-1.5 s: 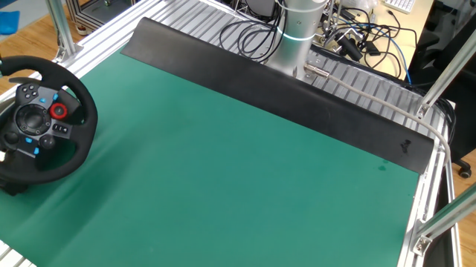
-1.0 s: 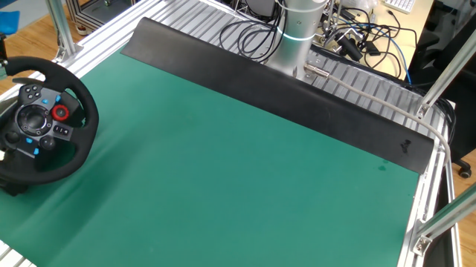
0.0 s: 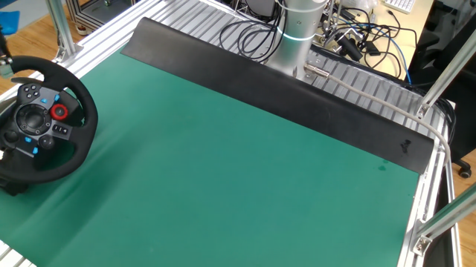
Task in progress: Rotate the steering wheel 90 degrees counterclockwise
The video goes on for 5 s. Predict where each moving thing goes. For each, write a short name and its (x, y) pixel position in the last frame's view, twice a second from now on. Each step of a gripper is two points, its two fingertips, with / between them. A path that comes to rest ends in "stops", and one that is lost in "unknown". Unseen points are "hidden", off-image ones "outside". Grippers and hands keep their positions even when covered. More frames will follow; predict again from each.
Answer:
gripper: (6, 76)/outside (29, 70)/(11, 54) (34, 70)/(21, 58) (30, 69)/(21, 62) (28, 68)/(22, 62) (24, 65)/(17, 59) (8, 65)/(1, 60) (4, 65)/outside outside outside (6, 60)/outside

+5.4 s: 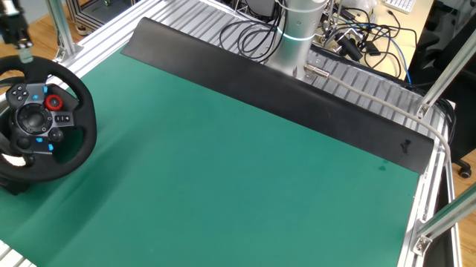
gripper: (28, 60)/(13, 44) (26, 63)/(15, 52) (32, 67)/(21, 57) (31, 68)/(23, 61) (29, 67)/(22, 61) (25, 66)/(17, 61) (15, 67)/(8, 62) (11, 71)/(2, 65) (5, 74)/outside outside outside

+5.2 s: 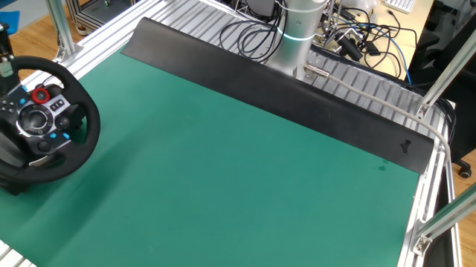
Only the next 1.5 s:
gripper: (3, 72)/outside outside (16, 53)/outside (40, 56)/(29, 42)

